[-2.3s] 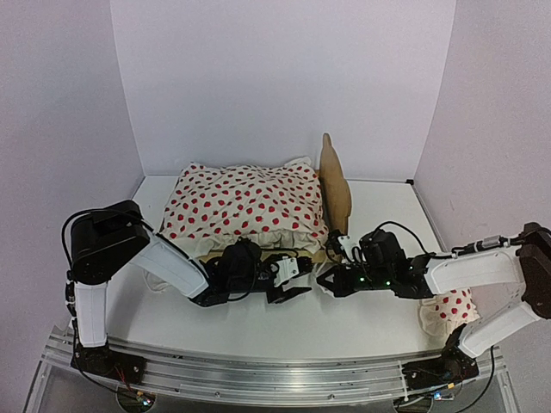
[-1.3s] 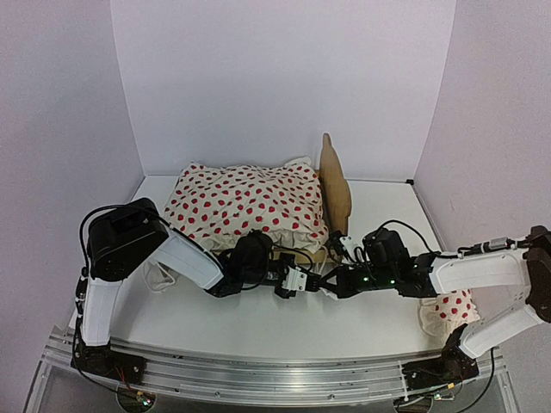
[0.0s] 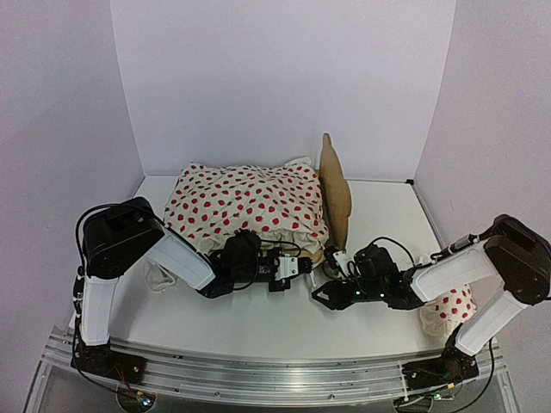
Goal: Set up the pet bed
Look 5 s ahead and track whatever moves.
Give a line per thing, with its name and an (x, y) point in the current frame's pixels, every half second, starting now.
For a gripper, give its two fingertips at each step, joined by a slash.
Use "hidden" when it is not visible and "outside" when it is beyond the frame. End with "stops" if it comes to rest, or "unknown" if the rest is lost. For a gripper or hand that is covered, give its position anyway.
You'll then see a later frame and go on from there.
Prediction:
robot's left gripper: (309, 269)/(310, 269) (309, 268)/(309, 269) (307, 270)/(307, 273) (306, 273)/(306, 273) (305, 272)/(305, 272) (304, 270)/(304, 271) (303, 268)/(303, 269) (303, 269)/(303, 269) (303, 265)/(303, 282) (307, 282)/(304, 301) (314, 275)/(312, 291)
robot's right gripper: (313, 294)/(323, 290) (316, 285)/(316, 285) (326, 279)/(326, 279) (315, 287)/(324, 282) (305, 293)/(314, 285) (308, 282)/(308, 282) (316, 285)/(316, 284) (325, 282)/(325, 282) (322, 295)/(323, 295) (317, 294)/(317, 294) (316, 295)/(316, 295)

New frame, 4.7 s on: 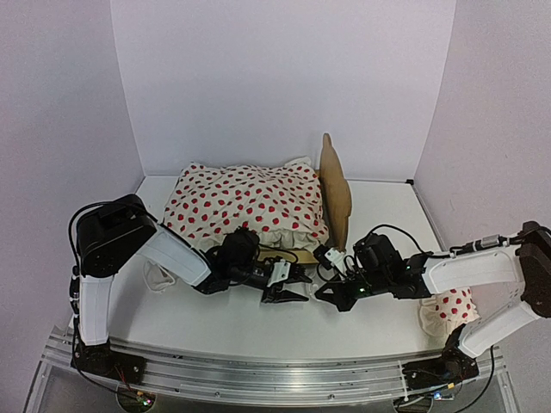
robot's left gripper: (310, 281)/(307, 298) (315, 275)/(313, 289) (314, 280)/(314, 280) (306, 280)/(306, 280) (301, 274)/(301, 274) (290, 284)/(287, 301) (300, 260)/(303, 277) (311, 260)/(320, 267) (318, 262)/(318, 262) (307, 258)/(307, 259) (307, 268)/(308, 268)
robot's right gripper: (316, 295)/(317, 294) (316, 295)/(316, 295) (323, 300)/(326, 297) (321, 305)/(331, 296) (311, 295)/(311, 295) (327, 291)/(327, 290) (327, 288)/(327, 288) (327, 286)/(327, 286) (324, 284)/(324, 284) (321, 265)/(321, 265) (308, 262)/(309, 261)

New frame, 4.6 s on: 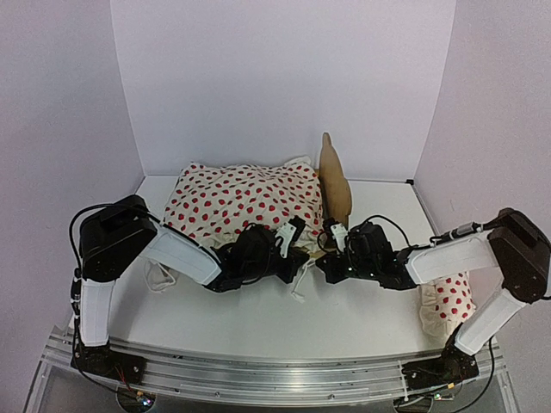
robot's left gripper: (307, 258)/(307, 258) (307, 269)/(308, 269) (295, 278)/(299, 287) (280, 274)/(279, 291) (292, 263)/(290, 277) (294, 267)/(294, 267) (293, 265)/(293, 265) (292, 263)/(292, 264) (290, 260)/(290, 261) (281, 259)/(281, 259) (275, 274)/(275, 275)
robot's right gripper: (318, 262)/(318, 262) (306, 263)/(306, 262) (297, 267)/(297, 267) (296, 269)/(296, 269) (295, 269)/(295, 268) (297, 269)/(297, 269) (307, 262)/(314, 260) (295, 298)/(307, 289) (310, 294)/(310, 294) (345, 227)/(345, 226) (351, 218)/(352, 218)

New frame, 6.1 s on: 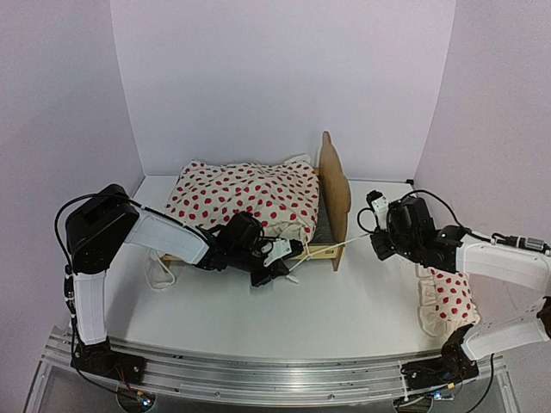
strawberry-print ruffled mattress with ties: (242, 206) (242, 206) (242, 206) (242, 206) (242, 206) (243, 206) (245, 206) (247, 207) (251, 209) stops
robot's left gripper: (286, 272)/(286, 273) (279, 282)/(280, 294) (266, 268)/(266, 283) (179, 211)/(193, 233) (166, 232)/(179, 254) (165, 223)/(178, 247) (167, 236)/(171, 242) (166, 227)/(167, 227) (174, 236)/(174, 237) stops
robot's right gripper: (378, 230)/(379, 230) (379, 258)/(391, 255) (371, 242)/(383, 242) (297, 239)/(314, 240) (288, 238)/(303, 239) (297, 237)/(323, 239) (311, 239)/(313, 240) (333, 220)/(333, 220) (339, 225)/(346, 226) (315, 225)/(330, 224) (268, 243)/(288, 239)

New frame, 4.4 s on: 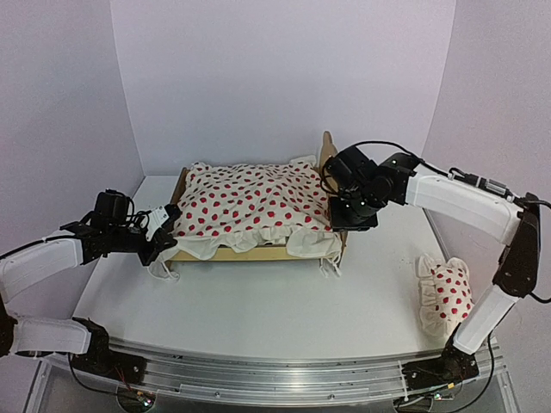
robot's left gripper: (174, 242)/(175, 242) (174, 239)/(174, 240) (173, 238)/(173, 238) (171, 234)/(172, 235) (170, 233)/(173, 238) (180, 223)/(186, 238) (211, 242)/(213, 260) (231, 257)/(231, 275) (263, 271)/(261, 289) (313, 271)/(314, 287) (319, 267)/(328, 277)
robot's right gripper: (331, 226)/(345, 225) (269, 247)/(289, 242) (279, 231)/(280, 230) (281, 232)/(282, 232) (294, 266)/(308, 263) (338, 292)/(349, 288) (328, 283)/(340, 280) (330, 271)/(335, 271) (339, 275)/(339, 275) stops

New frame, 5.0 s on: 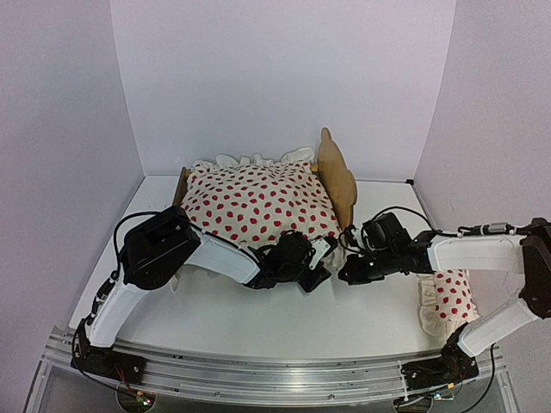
robot's left gripper: (319, 267)/(328, 276) (324, 267)/(324, 267) (305, 282)/(305, 282) (303, 288)/(304, 288) (305, 287)/(305, 288) (305, 287)/(306, 287) (305, 287)/(305, 287) (305, 286)/(305, 286) (307, 285)/(309, 287) (312, 264)/(317, 277) (322, 245)/(329, 264)
robot's right gripper: (340, 276)/(340, 276) (344, 272)/(344, 272) (357, 222)/(357, 222) (355, 279)/(364, 277) (344, 278)/(353, 275) (336, 263)/(342, 261) (333, 258)/(341, 256) (337, 257)/(337, 257) (343, 259)/(343, 259) (339, 255)/(344, 254) (334, 255)/(340, 255)

